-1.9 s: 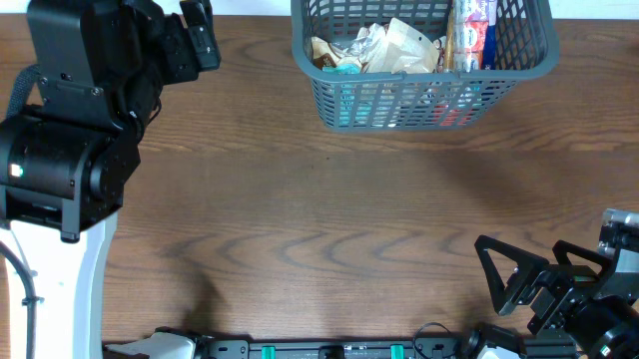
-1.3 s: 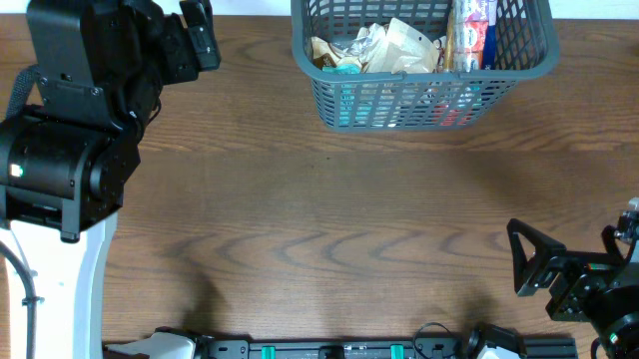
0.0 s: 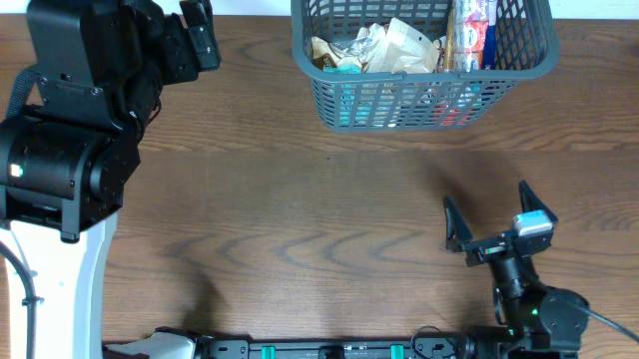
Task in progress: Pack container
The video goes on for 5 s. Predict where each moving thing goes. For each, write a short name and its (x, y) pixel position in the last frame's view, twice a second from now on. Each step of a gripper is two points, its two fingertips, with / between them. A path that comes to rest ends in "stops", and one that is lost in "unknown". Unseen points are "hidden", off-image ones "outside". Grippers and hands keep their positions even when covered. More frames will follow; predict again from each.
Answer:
robot's left gripper: (116, 21)/(196, 11) (116, 21)/(196, 11) (116, 21)/(196, 11) (116, 21)/(196, 11) (116, 21)/(196, 11) (116, 21)/(196, 11) (116, 21)/(196, 11) (118, 33)/(197, 24) (76, 51)/(160, 35) (54, 135)/(124, 111) (78, 183)/(132, 159)
robot's right gripper: (453, 198)/(514, 185) (451, 198)/(509, 189) (456, 196)/(515, 190) (454, 195)/(512, 190) (451, 201)/(506, 197) stops

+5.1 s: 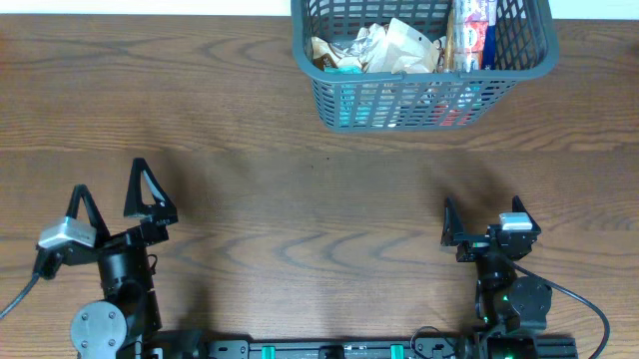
robot's left gripper: (82, 184)/(134, 163) (86, 192)/(136, 174) (92, 197)/(140, 182) (95, 199)/(140, 182) (106, 201)/(149, 183) (128, 214)/(170, 192) (138, 212)/(184, 195) (141, 208)/(193, 198) stops

